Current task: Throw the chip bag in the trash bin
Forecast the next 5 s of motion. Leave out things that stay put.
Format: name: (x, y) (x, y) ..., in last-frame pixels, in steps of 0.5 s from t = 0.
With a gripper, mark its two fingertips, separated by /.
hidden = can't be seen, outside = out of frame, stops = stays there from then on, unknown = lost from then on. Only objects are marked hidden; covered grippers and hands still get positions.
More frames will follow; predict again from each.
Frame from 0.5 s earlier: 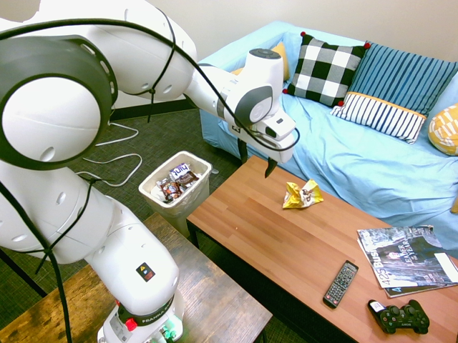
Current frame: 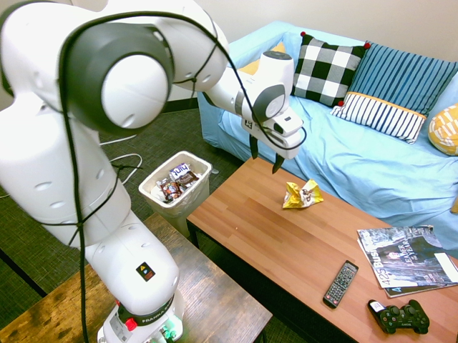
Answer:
yellow chip bag: (303, 195) (303, 195) (303, 195) (303, 195) (303, 195) (307, 198) (312, 199) (294, 167) (237, 142) (200, 143) (183, 149)
robot gripper: (255, 159)/(273, 174) (269, 170)/(286, 184) (284, 181)/(298, 194) (294, 188)/(305, 200) (295, 186)/(303, 196) (301, 192)/(305, 196) (305, 192)/(308, 193) (283, 161)/(286, 161) (225, 138)/(227, 139) (188, 140)/(190, 141) (171, 147)/(173, 148)

